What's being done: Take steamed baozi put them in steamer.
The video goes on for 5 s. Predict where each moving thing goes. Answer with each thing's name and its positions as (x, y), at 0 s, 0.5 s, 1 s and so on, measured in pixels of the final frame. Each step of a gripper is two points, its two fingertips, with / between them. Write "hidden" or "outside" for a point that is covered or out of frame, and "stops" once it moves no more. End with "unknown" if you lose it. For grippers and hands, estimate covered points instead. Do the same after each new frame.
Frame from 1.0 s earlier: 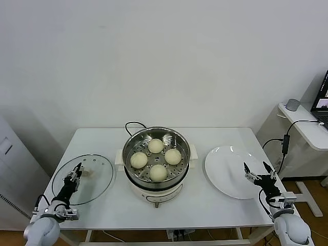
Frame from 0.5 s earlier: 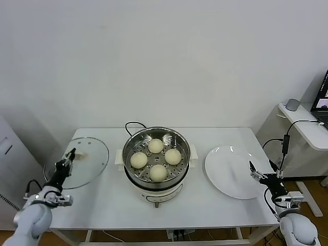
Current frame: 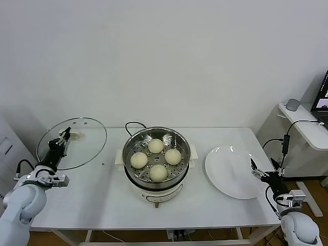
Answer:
glass steamer lid: (72, 143) (86, 138) (107, 141) (129, 141) (140, 146) (147, 149) (154, 152) (156, 153) stops
left gripper: (70, 127)/(70, 134) (85, 120)/(85, 127) (107, 123)/(108, 129) (128, 125)/(129, 131) (140, 129)/(140, 135) (147, 132)/(147, 138) (153, 135)/(154, 141) (155, 136)/(155, 142) (153, 135)/(156, 144) (139, 132)/(149, 143) (108, 127)/(126, 134)
right gripper: (251, 158)/(271, 157) (248, 156)/(268, 156) (248, 156)/(268, 155) (247, 157)/(267, 156) (247, 158)/(266, 157) (247, 159)/(267, 158) (247, 160)/(267, 159) (248, 161)/(268, 161) (248, 162)/(267, 162) (245, 161)/(265, 160) (244, 158)/(264, 157)

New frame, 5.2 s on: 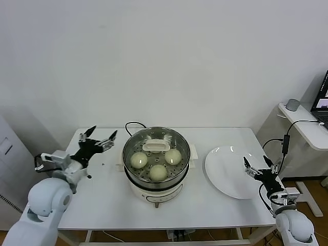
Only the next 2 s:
left gripper: (96, 126)/(117, 130) (78, 141)/(99, 143) (80, 152)/(100, 153) (81, 156)/(101, 157) (82, 157)/(101, 158)
right gripper: (243, 156)/(263, 155) (242, 157)/(262, 157) (240, 159)/(260, 159) (240, 162)/(259, 162) (240, 165)/(259, 164)

